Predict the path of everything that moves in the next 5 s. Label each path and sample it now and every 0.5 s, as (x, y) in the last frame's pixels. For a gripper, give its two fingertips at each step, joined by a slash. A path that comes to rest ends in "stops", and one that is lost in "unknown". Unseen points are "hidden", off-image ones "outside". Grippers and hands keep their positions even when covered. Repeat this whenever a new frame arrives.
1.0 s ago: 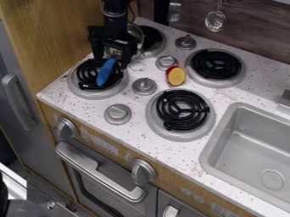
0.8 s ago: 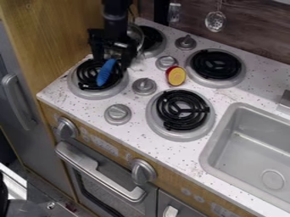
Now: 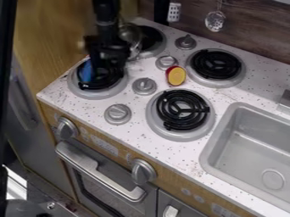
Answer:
fork with blue handle: (90, 66) (89, 65) (89, 65) (89, 65) (89, 65) (94, 65) (104, 64) (104, 64) (104, 64) (105, 64) (108, 65)
black robot gripper: (96, 74)/(120, 77) (96, 58)/(120, 60) (85, 51)/(110, 54) (78, 62)/(103, 65) (75, 71)/(96, 74) (94, 67)/(107, 69) (124, 60)/(130, 62) (134, 67)/(144, 70) (97, 73)/(122, 76) (94, 77)/(117, 78) (102, 74)/(118, 74)

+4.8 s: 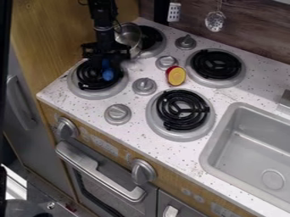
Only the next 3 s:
fork with blue handle: (106, 64) (110, 66) (114, 68) stops
small steel pot: (122, 42) (126, 43) (130, 45) stops
black robot gripper: (98, 77)/(116, 78) (108, 68)/(120, 68) (118, 58)/(124, 59) (127, 76)/(136, 77) (127, 85)/(141, 87) (114, 83)/(132, 84) (101, 82)/(124, 82)

